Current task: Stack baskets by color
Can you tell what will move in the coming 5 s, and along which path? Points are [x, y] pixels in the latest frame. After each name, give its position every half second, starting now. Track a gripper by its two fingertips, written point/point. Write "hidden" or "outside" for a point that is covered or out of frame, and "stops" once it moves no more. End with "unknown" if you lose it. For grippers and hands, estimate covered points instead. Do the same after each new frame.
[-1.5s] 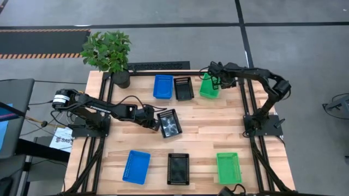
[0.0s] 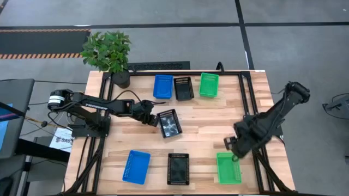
green plastic basket: [229, 168] [229, 168] [229, 168] [229, 168] [229, 168] [224, 149] [217, 118] [212, 87] [210, 77] [209, 81] [209, 82]
robot's right gripper: [234, 143]/[242, 141] [233, 161]/[241, 160] [236, 163]/[244, 161] [237, 161]/[246, 159] [235, 165]/[241, 163] [235, 162]/[235, 162] [224, 125]/[224, 125] [220, 78]/[220, 78] [215, 77]/[215, 77] [215, 79]/[217, 79] [214, 79]/[219, 80]

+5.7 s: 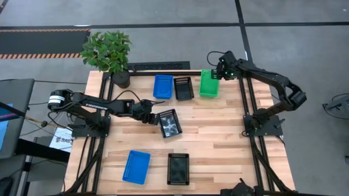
robot's left gripper: [157, 121]/[158, 121] [157, 121]/[158, 121] [157, 121]/[158, 121] [157, 121]/[158, 121] [157, 121]/[158, 122] [157, 122]/[158, 122] [157, 122]/[158, 122] [160, 123]/[161, 123] [160, 123]/[161, 123] [160, 123]/[161, 124] [163, 126]/[163, 126]
robot's right gripper: [216, 76]/[223, 76] [216, 77]/[220, 77] [216, 78]/[216, 78] [218, 79]/[218, 79] [215, 82]/[216, 82] [214, 80]/[217, 80] [210, 72]/[215, 70] [206, 90]/[210, 87] [207, 97]/[210, 94] [207, 99]/[211, 96] [208, 102]/[211, 99]

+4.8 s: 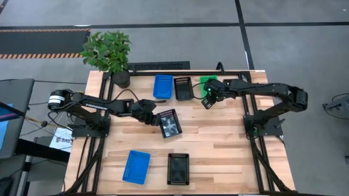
robot's left gripper: [161, 124]/[162, 124] [167, 119]/[167, 119] [156, 103]/[156, 103] [143, 96]/[142, 97] [131, 92]/[129, 94] [126, 91]/[123, 93] stops
robot's right gripper: [207, 100]/[211, 97] [205, 97]/[209, 94] [192, 102]/[195, 100] [181, 117]/[186, 114] [181, 118]/[186, 115] [177, 120]/[183, 117] stops

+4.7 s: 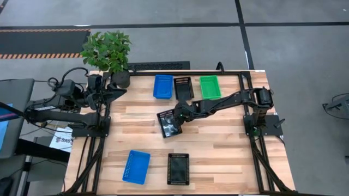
black plastic basket: [170, 124] [169, 124] [169, 124] [168, 124] [174, 109] [180, 94] [185, 83] stops
robot's left gripper: [126, 91]/[123, 92] [126, 91]/[123, 93] [126, 91]/[123, 93] [126, 91]/[123, 93] [124, 88]/[121, 89] [124, 86]/[122, 87] stops
robot's right gripper: [175, 120]/[181, 117] [176, 120]/[180, 117] [175, 122]/[179, 119] [172, 118]/[172, 118] [181, 77]/[181, 77] [189, 80]/[189, 80] stops

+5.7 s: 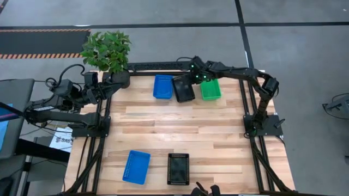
robot's right gripper: [188, 82]/[190, 81] [190, 83]/[191, 83] [186, 88]/[188, 87] [190, 87]/[191, 86] [184, 75]/[185, 75] [183, 87]/[184, 86] [188, 105]/[189, 99] [189, 103]/[189, 97] [189, 103]/[188, 97] [190, 104]/[189, 98] [191, 107]/[190, 101]

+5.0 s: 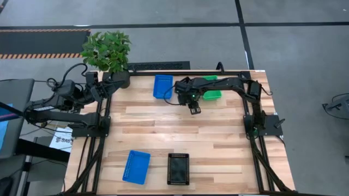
black plastic basket: [178, 169] [178, 169] [178, 169] [178, 169] [178, 169] [178, 169] [178, 169] [178, 169] [178, 169] [177, 161] [176, 151]
robot's left gripper: [124, 82]/[123, 82] [124, 82]/[123, 82] [124, 81]/[123, 81] [127, 85]/[126, 86] [128, 90]/[127, 91] [128, 91]/[127, 92] stops
robot's right gripper: [191, 107]/[190, 101] [185, 100]/[185, 99] [180, 99]/[180, 97] [179, 95]/[181, 89] [187, 131]/[193, 126] [185, 160]/[193, 157] [189, 166]/[197, 163] [188, 165]/[195, 162] [185, 167]/[192, 164] [186, 166]/[191, 163] [186, 158]/[187, 158]

